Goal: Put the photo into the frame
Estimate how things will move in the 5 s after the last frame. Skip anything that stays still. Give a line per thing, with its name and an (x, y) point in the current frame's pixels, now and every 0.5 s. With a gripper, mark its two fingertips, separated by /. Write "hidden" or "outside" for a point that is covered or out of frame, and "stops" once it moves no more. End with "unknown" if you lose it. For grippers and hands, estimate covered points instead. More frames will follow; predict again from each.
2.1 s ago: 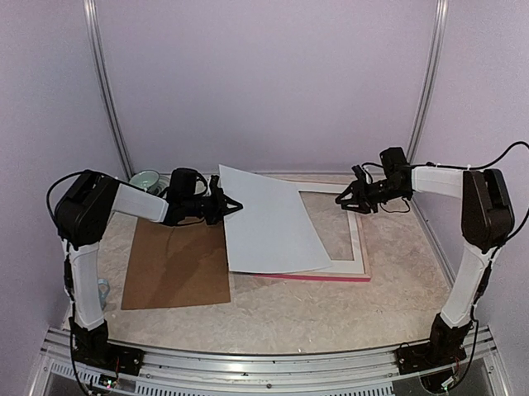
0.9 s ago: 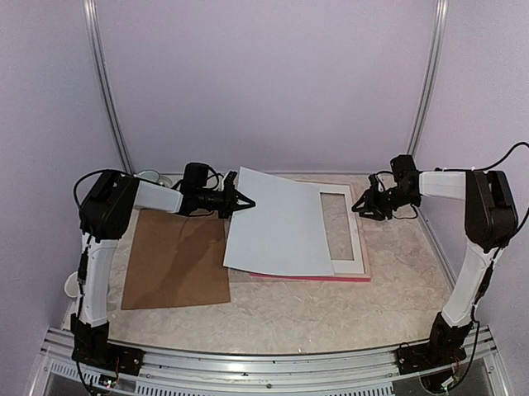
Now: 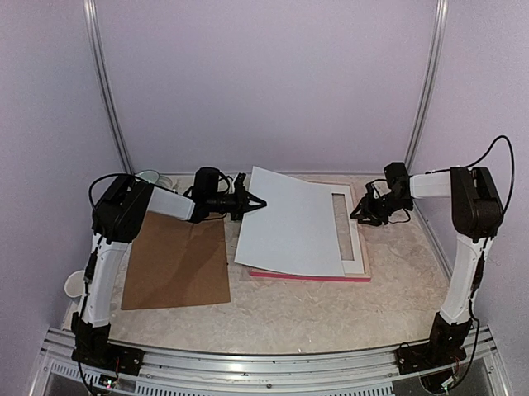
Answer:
robot's left gripper: (265, 206)/(265, 205) (265, 205)/(265, 204) (266, 202)/(267, 201) (265, 210)/(268, 203) (261, 213)/(267, 201) (260, 215)/(271, 205) (263, 215)/(277, 206) (257, 219)/(269, 209) (260, 212)/(265, 204) (263, 208)/(265, 205) (269, 197)/(269, 196)
robot's right gripper: (352, 216)/(359, 221) (351, 217)/(357, 221) (352, 217)/(359, 221) (354, 206)/(361, 210) (359, 208)/(366, 213) (356, 214)/(363, 218) (355, 214)/(362, 218) (351, 215)/(358, 220) stops

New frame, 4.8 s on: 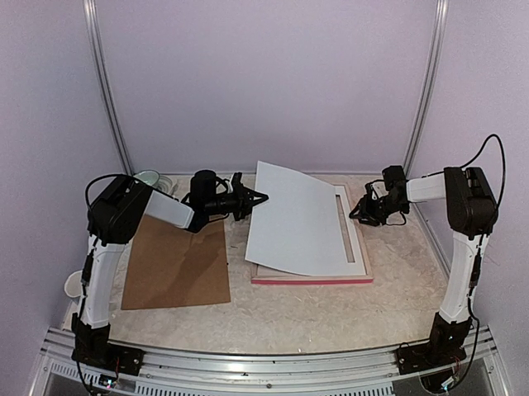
white photo sheet: (297, 222) (300, 222) (302, 221) (303, 216) (306, 215) (310, 215) (308, 220) (306, 223) stops
robot's left gripper: (267, 200)/(267, 198) (270, 201)/(270, 199) (274, 198)/(274, 196) (275, 190)/(275, 188) (286, 186)/(286, 184) (291, 191)/(291, 188) (286, 202)/(286, 194) (278, 214)/(281, 194) (273, 213)/(284, 195) (277, 205)/(294, 191) (269, 210)/(293, 201)

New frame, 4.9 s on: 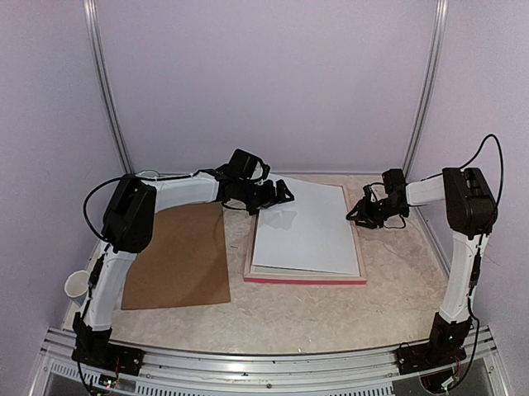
robot's left gripper: (271, 209)/(293, 199) (262, 212)/(288, 206) (252, 208)/(279, 206) (238, 208)/(265, 206) (217, 214)/(245, 210) (152, 214)/(176, 201) (135, 236)/(157, 219) (124, 240)/(146, 222) (123, 247)/(145, 230) (129, 246)/(150, 229) (135, 244)/(155, 226)
robot's right gripper: (347, 218)/(353, 223) (347, 218)/(353, 223) (347, 218)/(354, 222) (351, 218)/(360, 223) (342, 216)/(358, 221) (297, 187)/(322, 188) (236, 203)/(261, 200) (213, 234)/(234, 233) (210, 243)/(231, 245) stops

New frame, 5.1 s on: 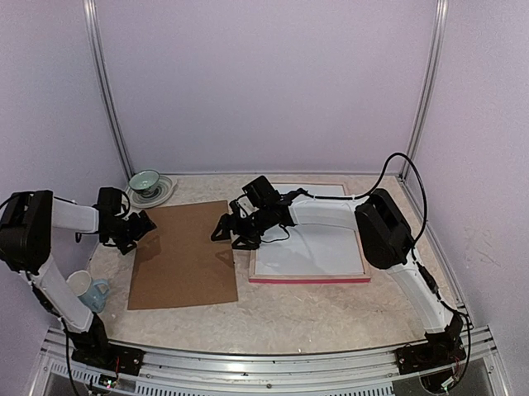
brown backing board: (184, 252) (186, 250) (185, 241) (188, 235) (196, 234) (200, 226) (208, 222) (219, 219) (229, 216) (234, 216) (234, 215)
robot's left gripper: (137, 244)/(156, 226) (138, 239)/(155, 219) (138, 222)/(153, 202) (148, 207)/(159, 187) (155, 196)/(164, 175) (170, 180)/(176, 159) (191, 172)/(194, 150) (207, 173)/(210, 152) (223, 177)/(224, 156) (231, 177)/(228, 156) (230, 185)/(227, 165)
robot's right gripper: (213, 240)/(232, 248) (218, 234)/(235, 245) (220, 233)/(235, 245) (216, 235)/(231, 246) (209, 230)/(224, 241) (212, 227)/(227, 236) (231, 241)/(249, 249) (241, 226)/(260, 238) (245, 215)/(258, 231) (252, 191)/(259, 212) (257, 167)/(262, 189)

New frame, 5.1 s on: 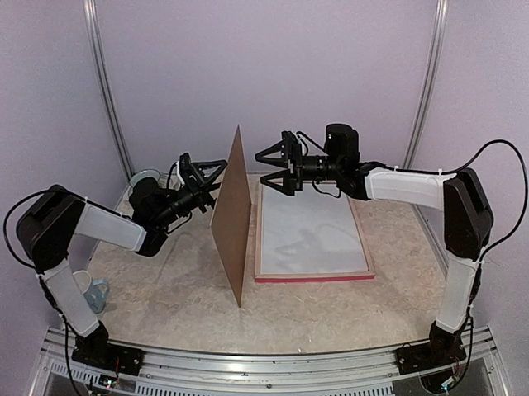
brown backing board: (234, 215) (249, 217) (263, 221) (269, 226) (275, 229) (282, 232) (283, 222) (299, 206) (310, 214) stops
robot's left gripper: (231, 185)/(227, 165) (247, 191)/(245, 172) (257, 204)/(258, 184) (261, 216)/(259, 196) (261, 219)/(259, 199) (261, 228)/(261, 207) (256, 214)/(255, 193) (237, 199)/(237, 178) (243, 192)/(247, 173) (254, 209)/(260, 190) (256, 235)/(274, 217)
robot's right gripper: (258, 158)/(263, 181) (258, 160)/(266, 182) (262, 167)/(273, 187) (278, 187)/(284, 194) (285, 193)/(287, 195) (296, 205)/(296, 205) (312, 199)/(312, 199) (332, 185)/(332, 185) (345, 198)/(345, 198) stops

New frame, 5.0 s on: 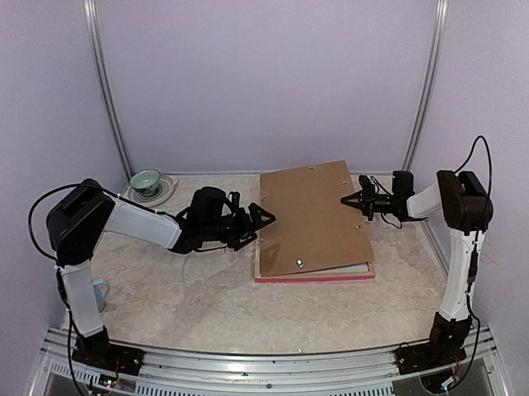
robot's left gripper: (255, 236)/(273, 218) (252, 237)/(274, 221) (256, 238)/(279, 223) (260, 242)/(283, 227) (260, 243)/(283, 227) (261, 247)/(286, 234) (261, 244)/(287, 233) (263, 245)/(290, 236) (254, 240)/(281, 231) (246, 246)/(272, 236) (234, 241)/(259, 227)

